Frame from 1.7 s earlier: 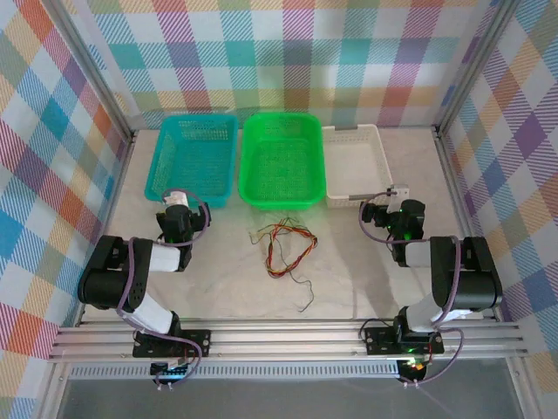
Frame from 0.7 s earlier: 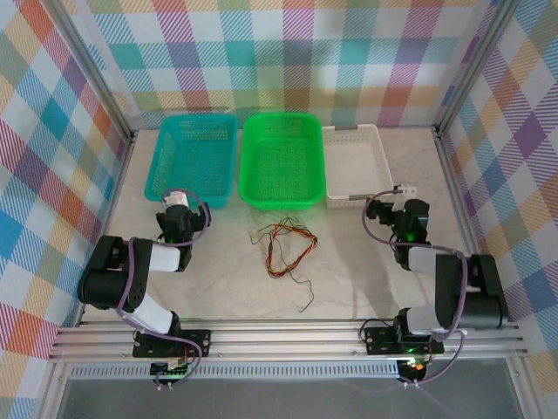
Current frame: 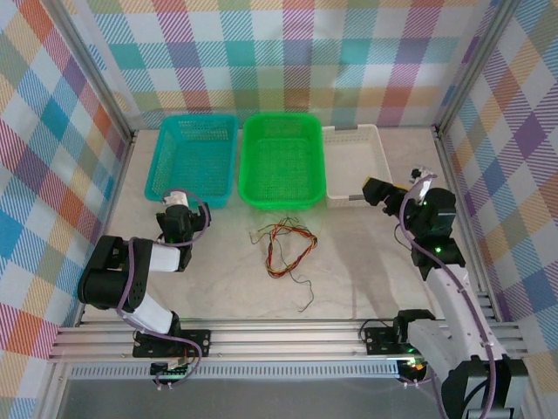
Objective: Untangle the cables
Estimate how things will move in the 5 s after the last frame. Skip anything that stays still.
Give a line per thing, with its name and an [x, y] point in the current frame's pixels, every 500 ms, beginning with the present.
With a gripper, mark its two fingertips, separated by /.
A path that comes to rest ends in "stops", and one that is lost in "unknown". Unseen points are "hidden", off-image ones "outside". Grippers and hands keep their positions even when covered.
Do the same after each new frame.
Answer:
bundle of red, yellow and black cables: [287, 249] [287, 249] [287, 249] [284, 247] [279, 245] [273, 241] [270, 236] [268, 231] [273, 231] [289, 236] [290, 231]
robot's left gripper: [170, 211]/[199, 205] [170, 211]/[199, 205] [170, 211]/[199, 205] [169, 209]/[198, 204] [160, 191]/[191, 180] [165, 215]/[189, 193] [213, 232]/[237, 219] [234, 245]/[260, 238] [249, 241]/[255, 240] [255, 236]/[257, 235] [260, 227]/[262, 227]
robot's right gripper: [368, 179]/[390, 185] [318, 232]/[344, 237] [296, 256]/[316, 258] [285, 249]/[296, 249] [284, 245]/[286, 245] [280, 238]/[283, 238] [275, 229]/[277, 229] [278, 230]/[280, 229] [278, 228]/[280, 228] [303, 240]/[305, 240] [318, 248]/[325, 248]

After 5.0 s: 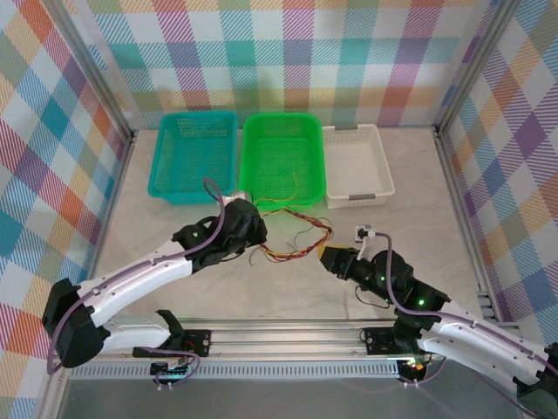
bundle of red, yellow and black cables: [290, 231] [292, 245] [291, 252] [291, 254] [295, 251] [301, 244] [303, 245] [302, 244] [300, 243] [300, 245] [301, 254]
robot's left gripper: [260, 227]/[262, 226] [278, 221]/[280, 222] [277, 220]/[279, 222] [278, 222]/[280, 224] [270, 218]/[271, 219] [253, 213]/[255, 214] [253, 217]/[255, 217] [265, 216]/[267, 216] [272, 213]/[274, 213] stops
robot's right gripper: [318, 248]/[325, 248] [317, 244]/[334, 243] [311, 243]/[331, 239] [297, 250]/[315, 244] [317, 240]/[320, 240] [344, 236]/[347, 237] [348, 237]/[363, 244] [329, 236]/[348, 240] [294, 254]/[311, 248] [286, 257]/[300, 249] [285, 262]/[292, 257]

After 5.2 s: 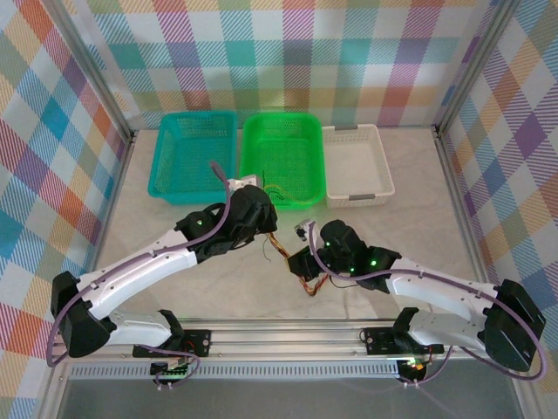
bundle of red, yellow and black cables: [302, 258] [307, 254] [310, 235] [308, 223] [308, 228] [307, 230] [306, 233] stops
robot's left gripper: [269, 211]/[270, 210] [253, 207]/[275, 202] [252, 221]/[272, 219] [281, 242]/[294, 245] [294, 252]/[303, 256] [301, 260]/[301, 260] [293, 261]/[293, 261] [292, 261]/[292, 261] [282, 257]/[291, 262] [281, 258]/[286, 260] [285, 260]/[285, 260]
robot's right gripper: [287, 261]/[289, 259] [290, 252]/[291, 252] [295, 238]/[296, 237] [290, 227]/[291, 226] [291, 228]/[291, 228] [292, 229]/[293, 229] [295, 226]/[305, 225] [286, 239]/[290, 238] stops

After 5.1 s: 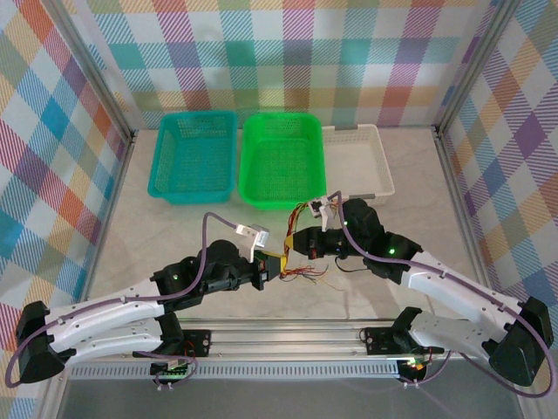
bundle of red, yellow and black cables: [303, 236] [309, 236] [309, 236] [310, 235] [310, 235] [314, 236] [314, 232] [315, 221] [313, 219] stops
robot's left gripper: [284, 259]/[284, 259] [272, 250]/[272, 251] [283, 257]/[290, 261] [289, 260]/[292, 262] [288, 260]/[288, 260] [274, 253]/[275, 253] [284, 261]/[292, 266] [279, 272]/[285, 279] [283, 272]/[294, 284] [274, 260]/[291, 269] [280, 259]/[290, 262]
robot's right gripper: [288, 241]/[288, 241] [294, 239]/[296, 239] [292, 240]/[293, 240] [292, 241]/[292, 241] [292, 240]/[292, 240] [302, 239]/[302, 239] [300, 234]/[300, 234] [309, 213]/[310, 213] [309, 205]/[310, 205] stops

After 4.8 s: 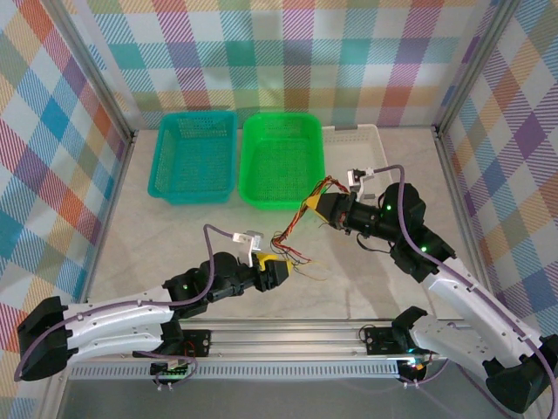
bundle of red, yellow and black cables: [310, 216] [309, 217] [309, 218] [309, 218] [311, 223] [315, 240] [317, 250] [317, 251] [319, 251] [320, 251] [291, 248]
robot's left gripper: [277, 258]/[290, 263] [281, 256]/[292, 259] [285, 253]/[290, 255] [284, 255]/[287, 256] [279, 257]/[279, 257] [278, 272]/[279, 272] [285, 267]/[285, 267] [293, 263]/[293, 263] [292, 262]/[292, 262] [270, 251]/[270, 251] [244, 241]/[244, 241]
robot's right gripper: [309, 201]/[309, 202] [306, 206]/[307, 206] [308, 205]/[308, 205] [308, 204]/[308, 204] [314, 205]/[314, 205] [330, 216]/[331, 217] [312, 224]/[322, 231] [291, 238]/[297, 238] [291, 241]/[295, 241] [298, 241]/[299, 241] [316, 237]/[316, 237]

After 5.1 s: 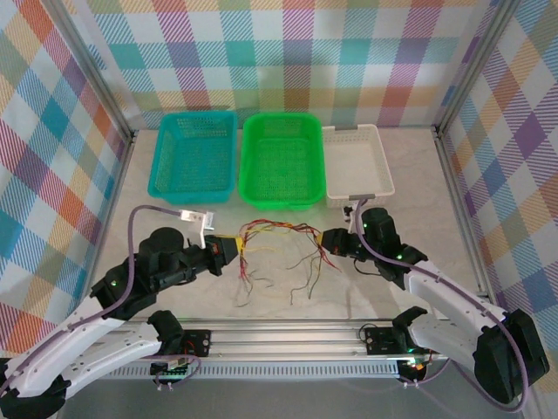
bundle of red, yellow and black cables: [283, 248] [302, 253] [313, 255] [312, 252] [312, 251] [314, 250] [314, 249] [309, 247] [282, 246] [278, 250] [293, 245]
robot's left gripper: [240, 239]/[240, 239] [210, 225]/[210, 225] [228, 226]/[243, 232] [258, 234]/[286, 241] [241, 229]/[273, 235] [250, 236]/[278, 244] [269, 237]/[283, 241] [274, 240]/[275, 240] [251, 242]/[252, 243] [252, 249]/[252, 249] [277, 233]/[278, 233]
robot's right gripper: [320, 237]/[321, 237] [353, 249]/[354, 249] [351, 242]/[352, 243] [344, 237]/[344, 237] [344, 234]/[344, 234] [342, 231]/[342, 231] [341, 231]/[341, 231] [344, 228]/[344, 229] [357, 234]/[357, 234] [340, 228]/[344, 232] [290, 252]/[296, 249]

